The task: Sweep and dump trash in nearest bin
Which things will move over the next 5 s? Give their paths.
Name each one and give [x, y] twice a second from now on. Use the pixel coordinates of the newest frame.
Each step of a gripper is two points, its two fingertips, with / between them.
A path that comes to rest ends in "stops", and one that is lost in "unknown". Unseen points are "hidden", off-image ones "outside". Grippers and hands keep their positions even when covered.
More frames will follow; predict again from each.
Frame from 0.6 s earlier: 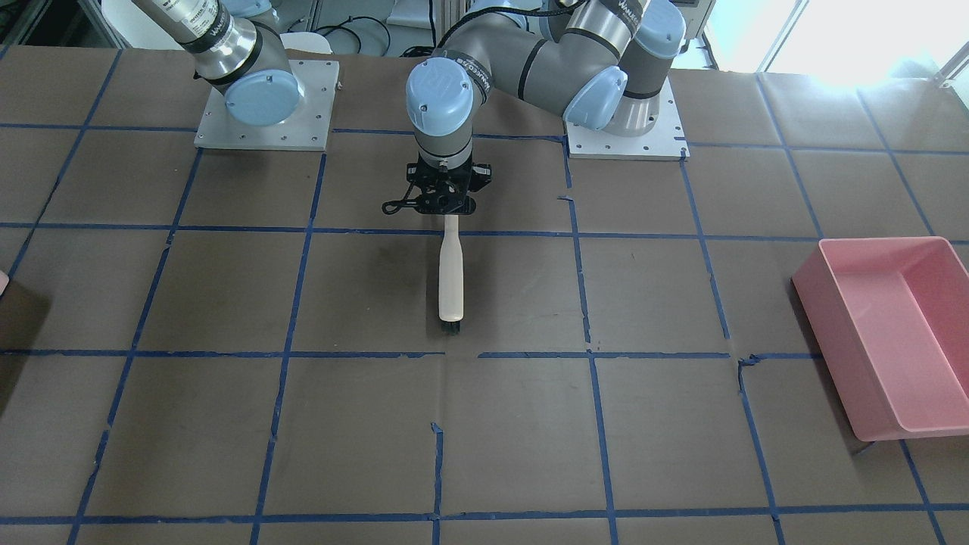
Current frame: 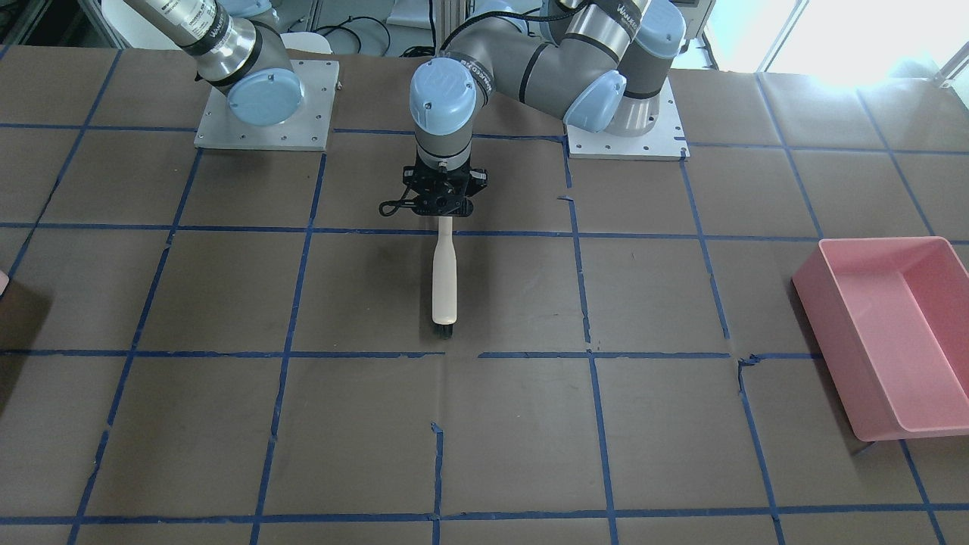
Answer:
white dustpan: hidden hidden hidden hidden [0, 375] [19, 397] [53, 436] [107, 461] [202, 457] [298, 453] [357, 452]
robot's left gripper: [454, 200]/[440, 200] [451, 203]/[437, 203] [454, 199]/[440, 199] [457, 200]/[442, 199] [457, 199]/[443, 199] [468, 199]/[431, 197] [469, 200]/[426, 198] [490, 188]/[439, 184] [554, 187]/[495, 176] [612, 193]/[543, 179] [639, 198]/[567, 186]
robot's right gripper: outside outside outside outside outside outside outside [52, 341]/[21, 354] [164, 336]/[137, 346] [276, 321]/[251, 328] [352, 314]/[329, 320]

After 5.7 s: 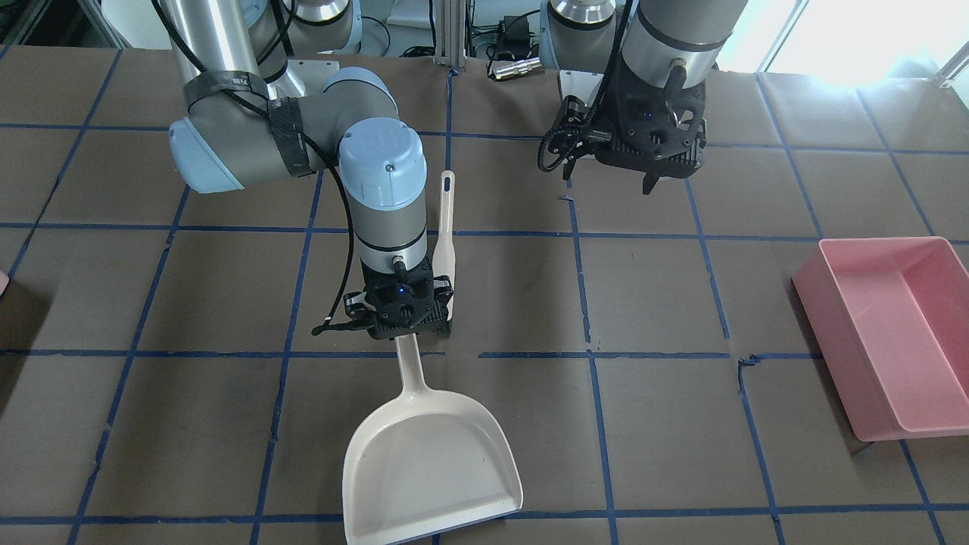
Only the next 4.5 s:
white dustpan: [428, 451] [438, 450] [447, 450] stops
robot's right gripper: [414, 329]/[393, 333] [425, 333]/[404, 336] [438, 330]/[417, 334] [440, 332]/[420, 335] [445, 333]/[400, 340] [424, 336]/[365, 345] [351, 265]/[279, 273] [282, 182]/[202, 188] [264, 165]/[180, 170] [264, 166]/[181, 171]

